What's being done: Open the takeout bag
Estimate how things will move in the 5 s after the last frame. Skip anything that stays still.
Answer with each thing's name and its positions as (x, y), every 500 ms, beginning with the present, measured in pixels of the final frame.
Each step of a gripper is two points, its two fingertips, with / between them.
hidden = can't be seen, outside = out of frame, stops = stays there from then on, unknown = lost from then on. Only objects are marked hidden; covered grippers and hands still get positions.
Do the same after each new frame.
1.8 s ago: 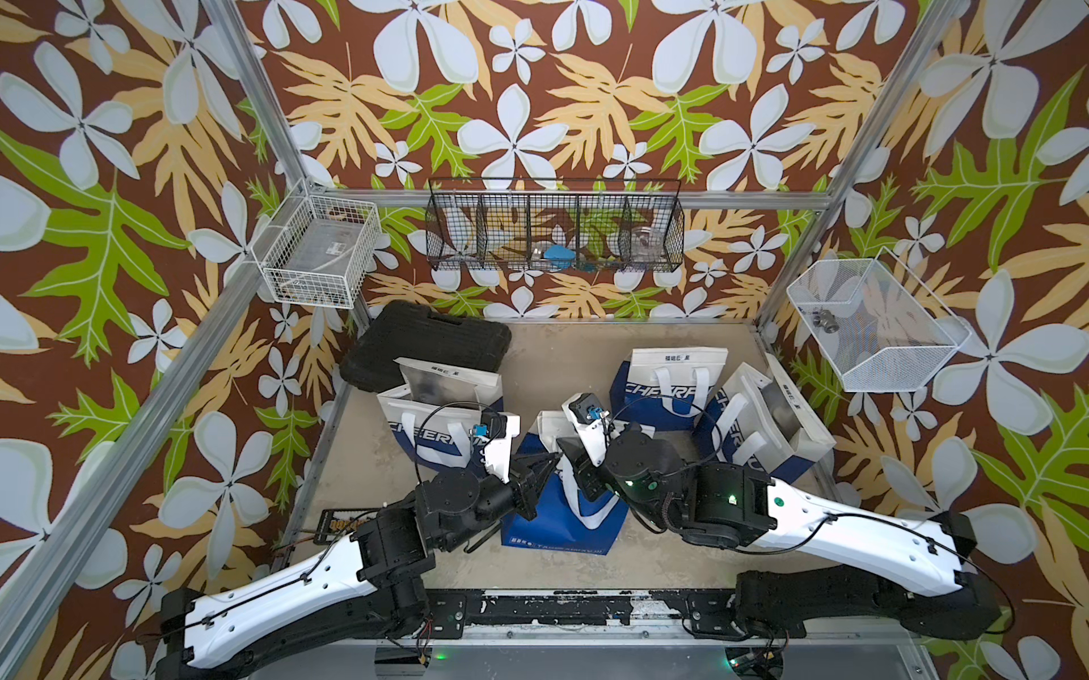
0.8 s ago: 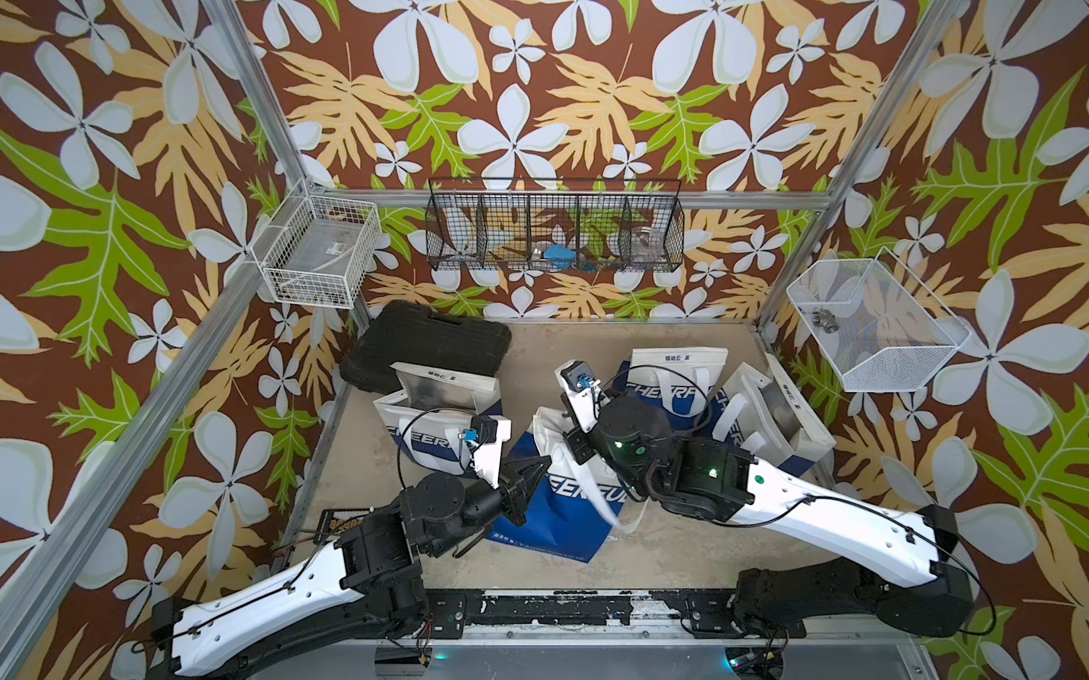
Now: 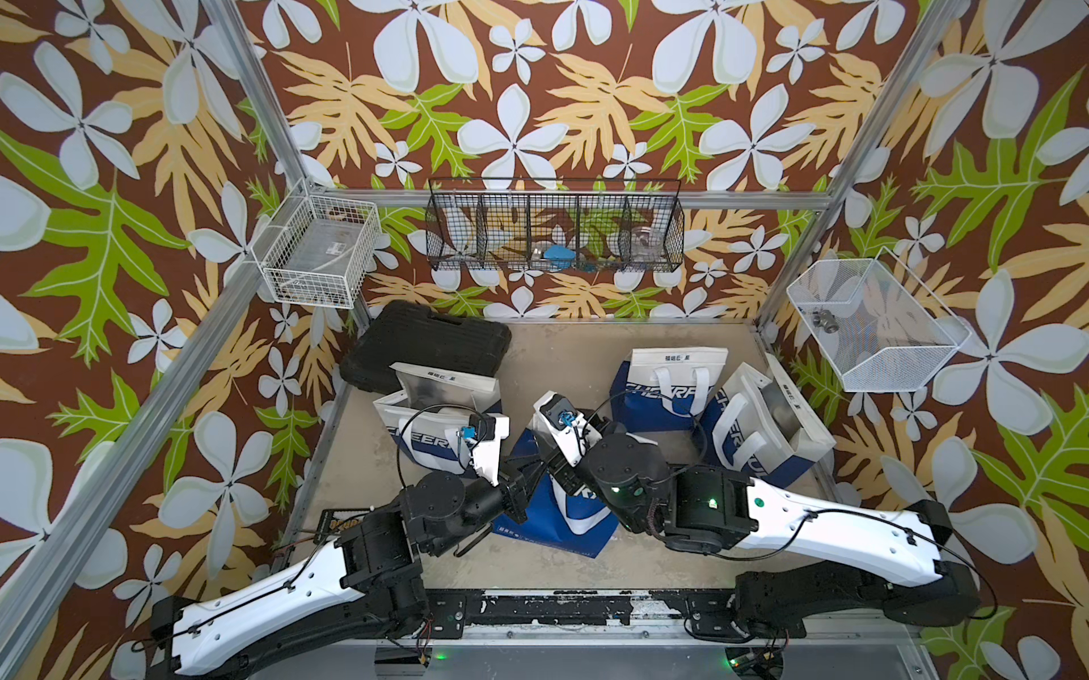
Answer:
blue and white takeout bag: (558, 486) (555, 489) (548, 473) (552, 484) (556, 492) (557, 492) (553, 491) (550, 490) (556, 474) (577, 465) (582, 470)
robot's left gripper: (549, 456)/(550, 456) (545, 455)/(546, 456) (532, 451)/(533, 451) (546, 455)/(547, 455) (543, 456)/(544, 456) (544, 455)/(544, 455) (544, 454)/(546, 455) (543, 456)/(543, 456) (536, 451)/(537, 452) (528, 444)/(556, 460) (546, 491)/(574, 500)
robot's right gripper: (535, 431)/(559, 409) (556, 411)/(558, 410) (596, 405)/(598, 403) (530, 431)/(548, 415) (552, 412)/(554, 411) (567, 424)/(569, 422) (542, 443)/(567, 419) (558, 418)/(559, 417) (594, 406)/(595, 405) (582, 418)/(583, 417) (592, 424)/(593, 424)

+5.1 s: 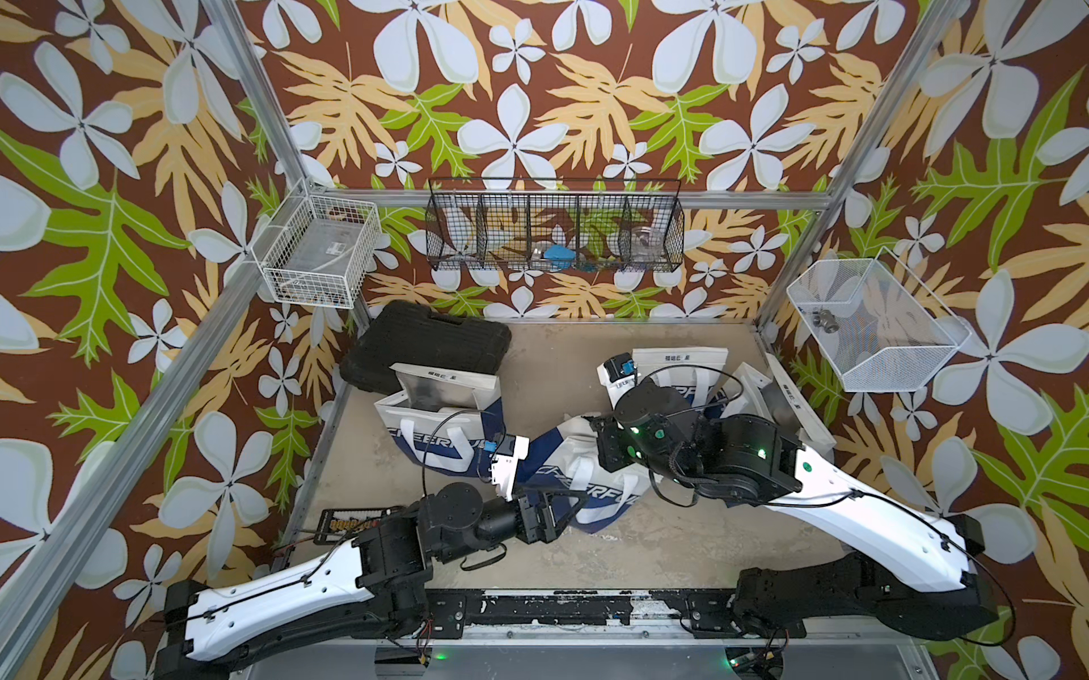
blue and white takeout bag: (582, 473) (575, 476) (576, 478) (580, 478) (578, 483) (590, 486) (592, 467) (555, 462) (592, 464) (572, 468) (561, 477)
robot's left gripper: (559, 489)/(586, 496) (569, 463)/(603, 456) (554, 459)/(583, 446) (566, 455)/(592, 445) (575, 457)/(597, 448) (575, 463)/(605, 459) (584, 468)/(617, 464) (583, 448)/(583, 448) (561, 467)/(561, 466) stops
robot's right gripper: (595, 422)/(596, 422) (592, 433)/(593, 433) (599, 438)/(600, 438) (593, 438)/(594, 438) (588, 447)/(590, 447) (595, 441)/(596, 441) (570, 444)/(571, 444) (588, 434)/(589, 434) (639, 401)/(640, 401) (594, 446)/(607, 440) (559, 455)/(587, 442)

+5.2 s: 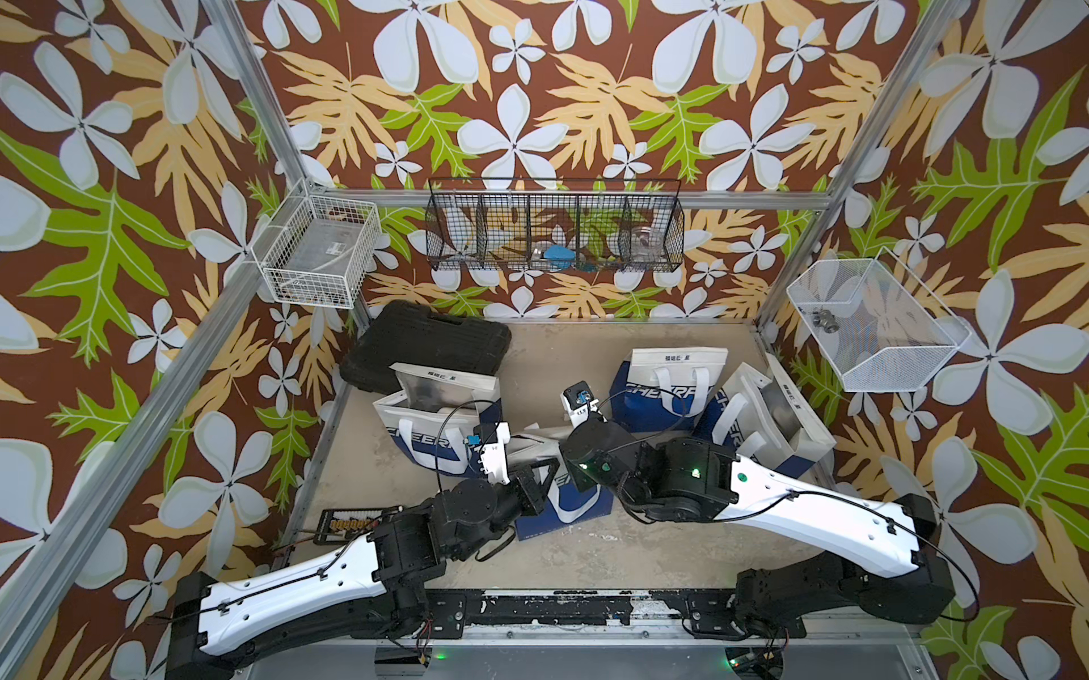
blue and white takeout bag: (558, 481) (558, 481) (561, 464) (564, 446) (558, 443) (550, 447) (550, 447) (550, 447) (550, 447) (547, 450) (537, 453)
blue and white takeout bag: (665, 391) (665, 391) (665, 391) (665, 391) (665, 391) (665, 391) (665, 391) (665, 391) (658, 394) (646, 408) (636, 436)
robot's left gripper: (556, 461)/(557, 461) (553, 463)/(554, 463) (552, 463)/(553, 463) (539, 471)/(540, 471) (517, 458)/(535, 456) (479, 429)/(509, 428) (566, 375)/(598, 383) (620, 340)/(653, 354) (636, 356)/(652, 364) (637, 377)/(639, 378) (619, 437)/(640, 445)
robot's right gripper: (561, 445)/(587, 430) (551, 454)/(571, 434) (555, 437)/(566, 427) (599, 387)/(600, 387) (589, 406)/(590, 405) (635, 366)/(676, 359) (671, 365)/(699, 375) (683, 378)/(706, 388) (693, 402)/(718, 412) (695, 403)/(718, 414) (670, 418)/(685, 424)

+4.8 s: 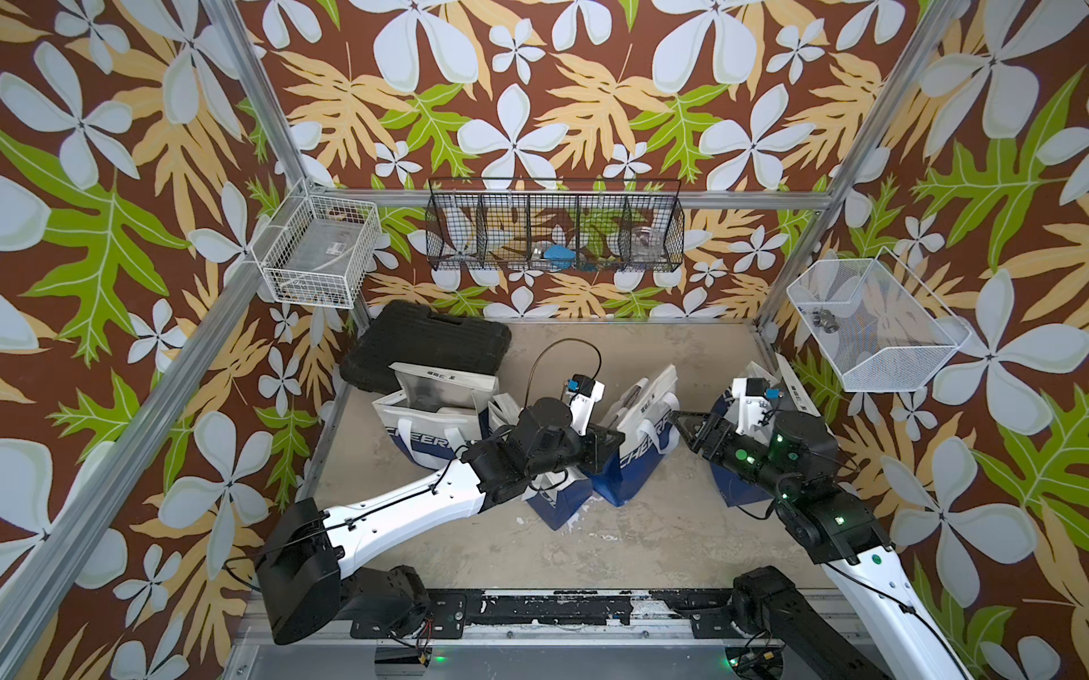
blue and white takeout bag: (635, 435) (640, 439) (641, 444) (646, 451) (647, 463) (630, 474) (630, 475) (629, 474) (626, 466) (626, 476) (628, 477)
robot's left gripper: (620, 436)/(624, 437) (616, 478)/(638, 495) (631, 445)/(652, 457) (628, 458)/(629, 458) (636, 463)/(636, 464) (634, 470)/(635, 471) (637, 469)/(638, 470) (637, 468)/(638, 469) (629, 456)/(630, 456) (634, 473)/(635, 474) (640, 471)/(640, 472)
robot's right gripper: (672, 415)/(686, 423) (674, 424)/(689, 430) (676, 434)/(698, 433) (646, 441)/(655, 447) (637, 453)/(643, 462) (630, 443)/(632, 450) (638, 446)/(635, 454) (643, 461)/(640, 472) (631, 448)/(629, 456) (639, 436)/(636, 444) (666, 429)/(667, 434)

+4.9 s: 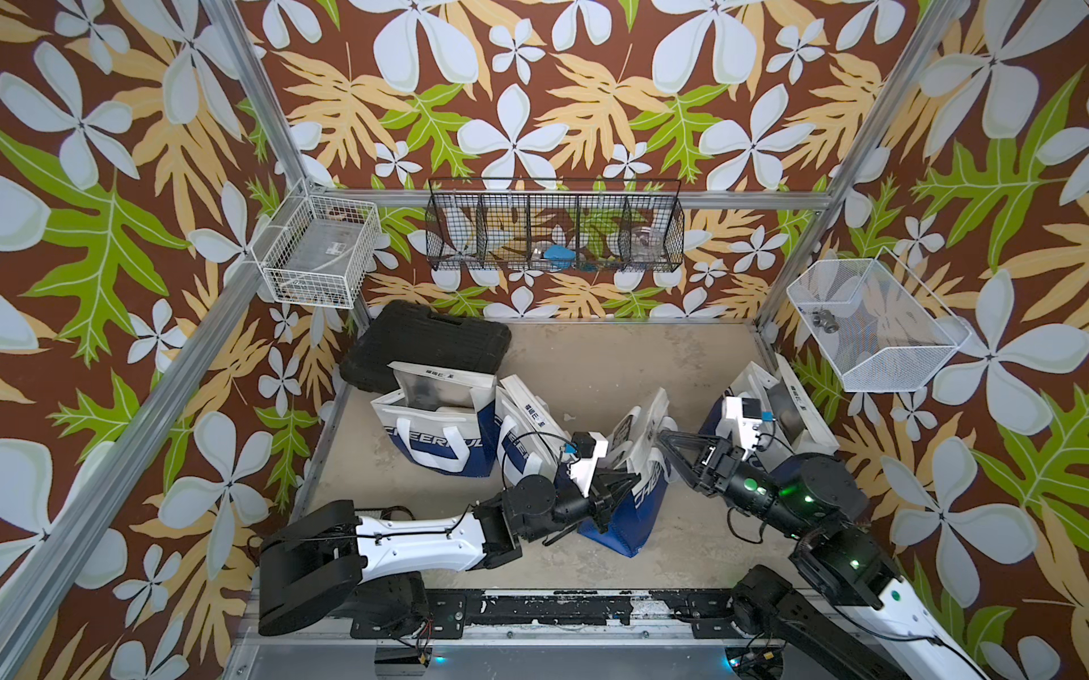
blue and white takeout bag: (628, 478) (630, 470) (632, 466) (631, 478) (624, 487) (622, 485) (622, 471) (619, 472) (615, 477) (610, 492) (606, 510)
robot's left gripper: (638, 473)/(638, 474) (648, 456)/(649, 457) (650, 441)/(651, 442) (643, 447)/(643, 447) (637, 451)/(638, 452) (629, 451)/(630, 452) (626, 439)/(627, 439) (623, 449)/(624, 450) (620, 443)/(621, 444) (617, 451)/(618, 452) (595, 482)/(596, 482)
robot's right gripper: (659, 434)/(657, 441) (672, 425)/(697, 411) (629, 466)/(654, 438) (649, 438)/(677, 416) (631, 431)/(656, 411) (633, 455)/(659, 429) (625, 441)/(648, 419) (619, 449)/(642, 424) (618, 433)/(638, 413) (611, 431)/(618, 423) (640, 394)/(641, 392)

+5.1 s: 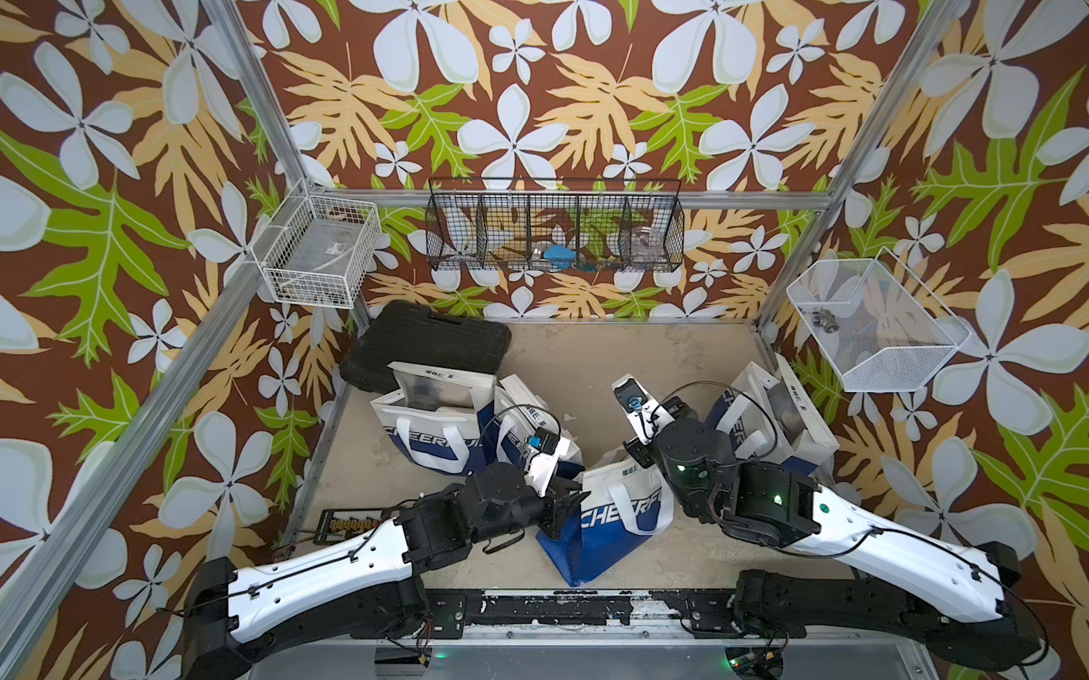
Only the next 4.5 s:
robot's left gripper: (588, 488)/(589, 489) (553, 468)/(579, 494) (562, 445)/(586, 475) (588, 481)/(603, 510) (608, 490)/(616, 503) (610, 503)/(611, 504) (610, 507)/(610, 508) (605, 494)/(606, 495) stops
robot's right gripper: (636, 395)/(637, 394) (645, 443)/(682, 426) (648, 469)/(673, 464) (623, 516)/(632, 506) (616, 534)/(619, 526) (620, 511)/(620, 508) (617, 507)/(615, 505) (620, 508)/(613, 505) (607, 526)/(602, 521) (606, 512)/(604, 511)

